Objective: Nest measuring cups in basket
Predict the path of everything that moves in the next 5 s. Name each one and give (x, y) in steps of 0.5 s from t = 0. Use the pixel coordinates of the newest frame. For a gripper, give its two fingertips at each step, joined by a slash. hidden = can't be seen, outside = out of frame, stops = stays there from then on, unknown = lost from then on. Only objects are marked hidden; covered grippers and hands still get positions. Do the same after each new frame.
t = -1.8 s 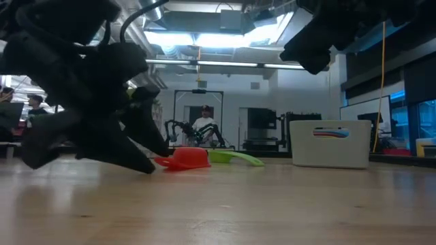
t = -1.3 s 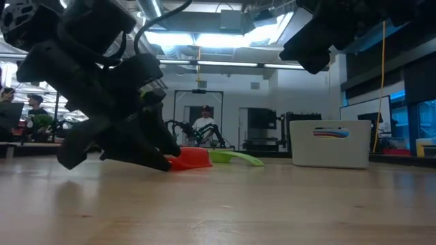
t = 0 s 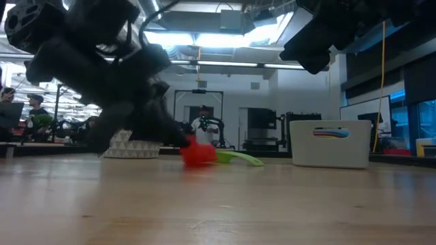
red measuring cup: (198, 152) (236, 109) (249, 58) (273, 3) hidden hidden hidden hidden hidden hidden (302, 1)
robot's left gripper: (187, 149)/(186, 149) (220, 76)/(220, 76) (222, 23)/(222, 23) outside outside outside outside outside outside outside outside
robot's right gripper: (285, 49)/(281, 56) (290, 43)/(286, 52) (317, 24)/(312, 32) (305, 21)/(303, 29) outside outside outside outside outside outside (301, 0)/(301, 2)

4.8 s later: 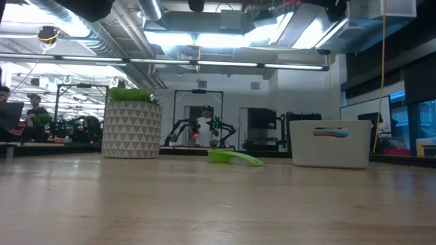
red measuring cup: (292, 1) (317, 3) (330, 51) (333, 90) (332, 112) (330, 122) (330, 129) (330, 131) stops
robot's left gripper: outside outside outside outside outside (266, 0)/outside (266, 1)/outside (266, 1)/outside (266, 1)/outside (265, 7)/outside outside
robot's right gripper: outside (317, 2)/(316, 4) (327, 52)/(327, 53) (325, 92)/(323, 92) (322, 112)/(320, 113) (320, 123)/(317, 124) (318, 123)/(314, 125) (315, 124)/(312, 125) (313, 124)/(310, 125) (307, 109)/(304, 110) (268, 81)/(268, 82)

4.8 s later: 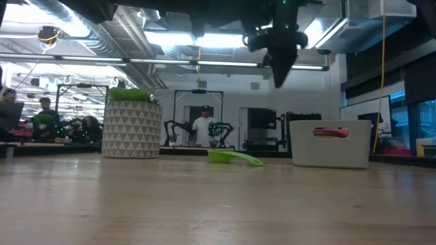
robot's left gripper: (263, 6)/outside outside outside outside outside stops
robot's right gripper: (280, 88)/(279, 89) (249, 75)/(250, 76) (239, 76)/(240, 78) (226, 102)/(228, 103) (226, 127)/(228, 128) (222, 127)/(224, 128) (221, 146)/(223, 147) (223, 159)/(225, 160) (221, 159)/(223, 160) stops

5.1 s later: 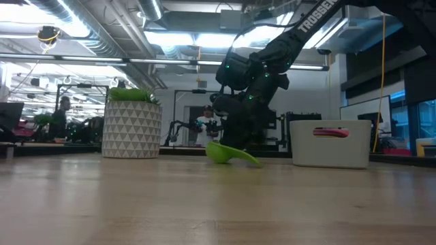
green measuring cup: (228, 153) (230, 156) (258, 90) (311, 60) (329, 99) (330, 114) (330, 125) (330, 128) stops
robot's right gripper: (220, 158)/(223, 160) (220, 158)/(220, 158) (239, 106)/(239, 106) (308, 57)/(309, 58) (323, 104)/(324, 104) (323, 113)/(323, 113) (324, 124)/(325, 124) (322, 124)/(328, 126) (310, 105)/(314, 107) (283, 23)/(283, 29) outside

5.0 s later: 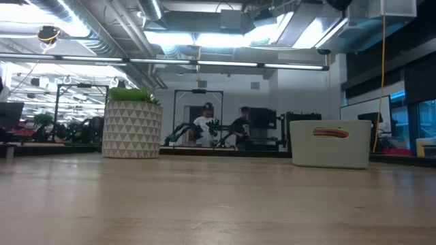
robot's left gripper: outside outside outside (99, 4)/outside (97, 3)/outside (104, 13)/(95, 4) (112, 43)/(105, 37) (114, 57)/(109, 53) stops
robot's right gripper: outside outside outside/(375, 1) outside/(376, 6) (372, 19)/(364, 27) (365, 24)/(357, 32) (366, 24)/(358, 31) (366, 25)/(357, 32) (358, 46)/(350, 52) (369, 39)/(359, 45) (356, 54)/(349, 58)

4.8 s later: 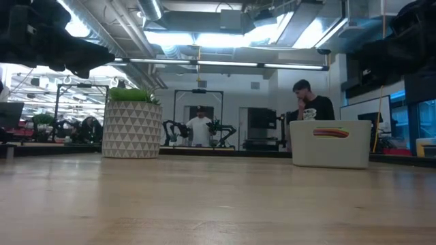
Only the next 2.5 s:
robot's right gripper: (363, 46)/(355, 52) (356, 54)/(349, 58) stops

